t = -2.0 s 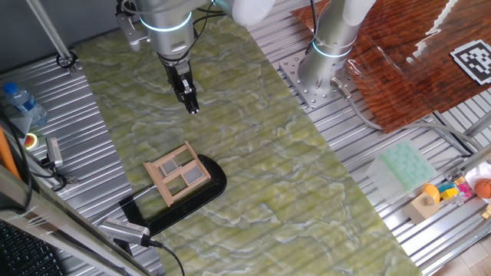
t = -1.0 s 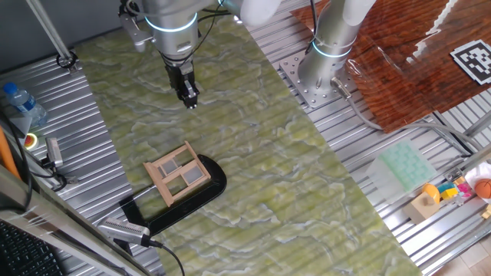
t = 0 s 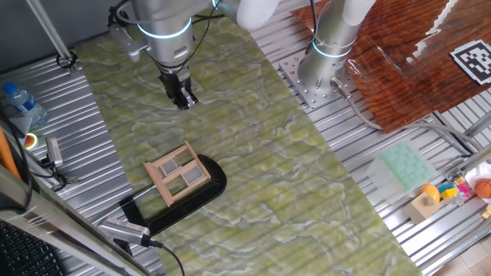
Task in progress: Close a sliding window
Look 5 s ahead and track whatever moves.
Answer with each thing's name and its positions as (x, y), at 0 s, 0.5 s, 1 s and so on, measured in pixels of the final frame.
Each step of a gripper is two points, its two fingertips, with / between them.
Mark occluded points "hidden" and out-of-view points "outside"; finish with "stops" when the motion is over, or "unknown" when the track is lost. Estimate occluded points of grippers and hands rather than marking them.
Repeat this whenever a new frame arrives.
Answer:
gripper: (182, 109)/(182, 109) (179, 116)/(179, 116) (179, 127)/(179, 127) (176, 136)/(176, 136) (174, 146)/(174, 146) (175, 156)/(175, 156) (175, 159)/(175, 159) (177, 164)/(177, 164) (186, 173)/(186, 173) stops

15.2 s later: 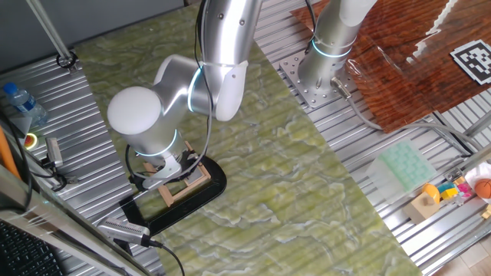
gripper: (187, 177)/(187, 177) (187, 178)/(187, 178) (186, 180)/(186, 180) (183, 182)/(183, 182) (176, 183)/(176, 183) (169, 184)/(169, 184) (184, 172)/(184, 172) (191, 167)/(191, 167) stops

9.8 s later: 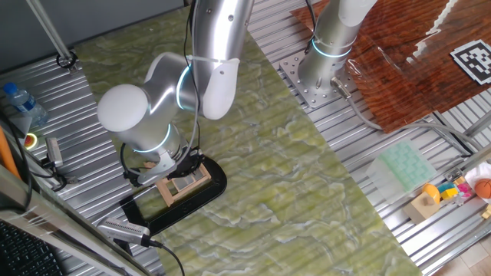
gripper: (195, 173)/(195, 173) (192, 175)/(192, 175) (190, 176)/(190, 176) (189, 176)/(189, 176) (189, 178)/(189, 178) (189, 178)/(189, 178) (189, 178)/(189, 178) (189, 177)/(189, 177) (189, 177)/(189, 177) (199, 172)/(199, 172) (206, 168)/(206, 168)

